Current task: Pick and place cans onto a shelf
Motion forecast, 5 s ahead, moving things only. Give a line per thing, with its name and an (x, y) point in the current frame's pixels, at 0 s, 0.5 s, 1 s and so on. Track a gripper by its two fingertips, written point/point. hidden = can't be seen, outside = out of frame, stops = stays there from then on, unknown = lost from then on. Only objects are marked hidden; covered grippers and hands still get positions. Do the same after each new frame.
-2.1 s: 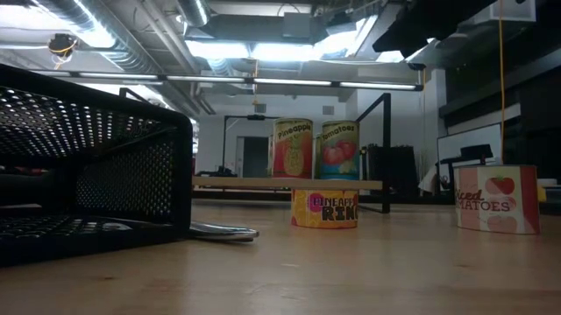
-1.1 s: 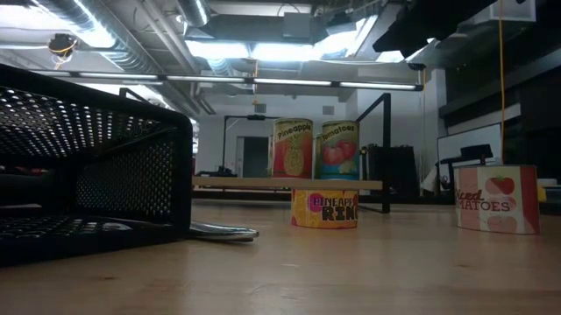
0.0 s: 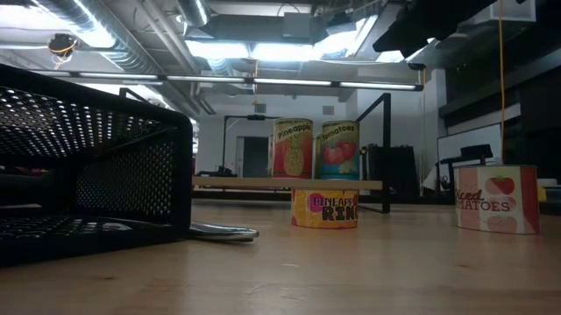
small oranges can: hidden hidden hidden (146, 23) (220, 75) (233, 118) (240, 155) (242, 163) stops
robot's left gripper: outside outside outside outside (219, 56)/(218, 56) (232, 108)/(232, 108) (242, 145)/(242, 145) (242, 154)/(242, 154) (244, 154)/(243, 154) (244, 154)/(243, 154) (247, 120)/(246, 119)

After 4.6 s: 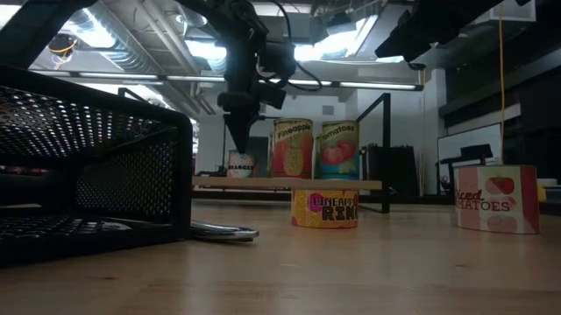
diced tomatoes can: (497, 199) (497, 199) (497, 199) (497, 199) (497, 199) (497, 199) (497, 199) (497, 199) (498, 199) (481, 195) (397, 102)
robot's left gripper: (244, 152)/(243, 152) (246, 105)/(245, 104) (202, 62)/(200, 59) (186, 49)/(183, 45) (183, 51)/(179, 47) stops
robot's right gripper: (379, 53)/(377, 56) (379, 47)/(375, 52) outside outside (470, 71)/(476, 95) (459, 134)/(468, 149) (458, 159)/(468, 169) (460, 167)/(470, 175) (467, 176)/(475, 181) (473, 179)/(474, 179) (407, 69)/(407, 69)

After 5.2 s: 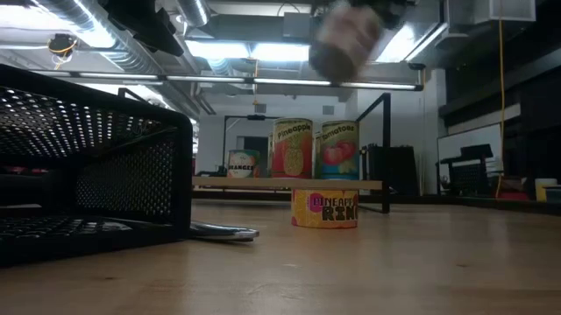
diced tomatoes can: (345, 41) (286, 67) (239, 100) (241, 149) (243, 156) (245, 158) stops
robot's right gripper: (354, 9)/(354, 9) (269, 15)/(269, 15) (243, 86)/(243, 86) (244, 135)/(244, 135) (244, 143)/(244, 143) (246, 147)/(246, 147) (245, 146)/(245, 146) (245, 147)/(245, 148) (245, 147)/(245, 148) (243, 141)/(244, 142) (243, 125)/(243, 126)

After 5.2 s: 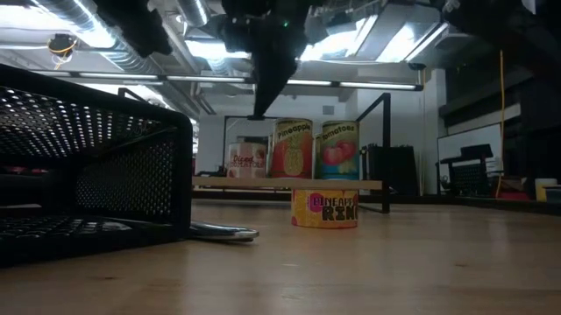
robot's left gripper: (171, 49)/(167, 43) outside outside outside outside outside outside outside outside outside outside
robot's right gripper: (258, 115)/(258, 116) (261, 94)/(260, 96) (260, 89)/(257, 91) (260, 89)/(257, 91) (260, 89)/(257, 91) (260, 89)/(257, 91) (260, 89)/(257, 91) (281, 72)/(277, 76) (316, 45)/(311, 51) (361, 27)/(354, 34) (389, 49)/(382, 56)

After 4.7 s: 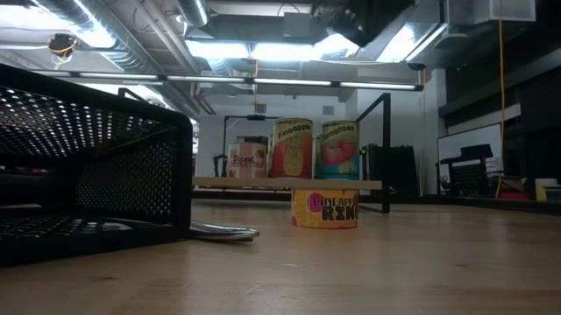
pink mixed fruit can: hidden (126, 9) (193, 77) (189, 119) (188, 153) (193, 155) (190, 156) (192, 156) (198, 146) (204, 142) (195, 153)
robot's left gripper: outside outside (188, 49)/(188, 49) (187, 122)/(187, 122) (189, 135)/(189, 135) (194, 137)/(194, 136) (194, 137)/(194, 136) (200, 138)/(200, 137) (202, 128)/(201, 127) (215, 105)/(215, 104) (197, 139)/(196, 138)
robot's right gripper: (377, 31)/(370, 39) (390, 75)/(383, 81) (382, 89)/(376, 95) (377, 85)/(371, 91) (371, 80)/(366, 87) stops

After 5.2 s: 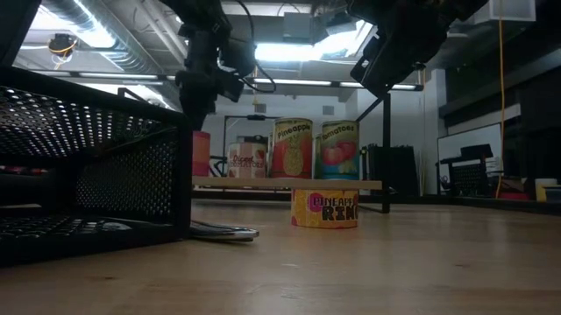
robot's left gripper: (197, 139)/(196, 139) (204, 140)/(205, 140) (202, 131)/(203, 130) (190, 118)/(188, 116) (193, 126)/(188, 125) (194, 136)/(188, 135) (198, 138)/(196, 138) (200, 139)/(200, 139) (201, 140)/(202, 140) stops

